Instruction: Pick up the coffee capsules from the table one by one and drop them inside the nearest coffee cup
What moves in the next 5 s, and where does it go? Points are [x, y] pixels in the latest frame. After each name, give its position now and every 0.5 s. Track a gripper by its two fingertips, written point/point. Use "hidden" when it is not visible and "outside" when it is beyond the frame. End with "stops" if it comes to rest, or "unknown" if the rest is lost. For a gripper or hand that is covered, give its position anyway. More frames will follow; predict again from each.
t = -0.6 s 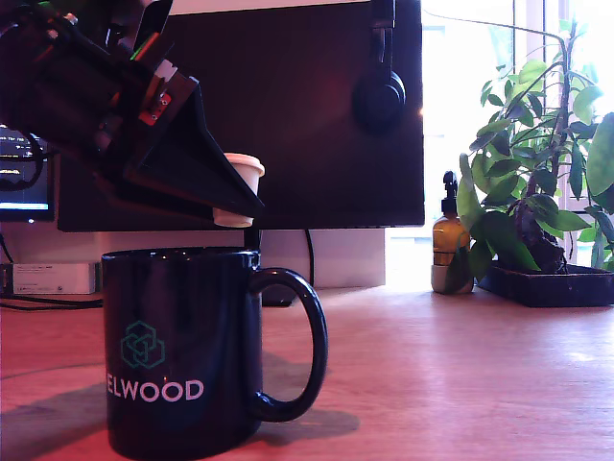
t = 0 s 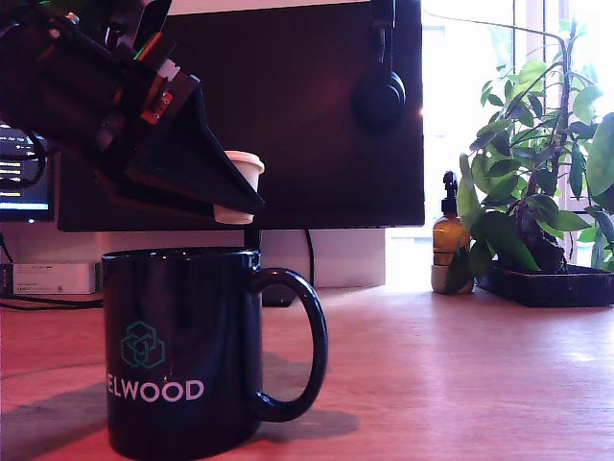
white coffee capsule: [238, 186] [206, 181] [174, 176] [168, 192] [178, 208] hidden hidden hidden hidden hidden hidden
gripper: [240, 213]/[254, 204] [228, 209]/[242, 198] [179, 197]/[191, 182] [159, 213]/[171, 202] [178, 245]/[190, 237] [177, 247]/[190, 239] [169, 251]/[203, 231] [170, 181]/[183, 172] [122, 93]/[122, 92] [55, 140]/[55, 140] outside

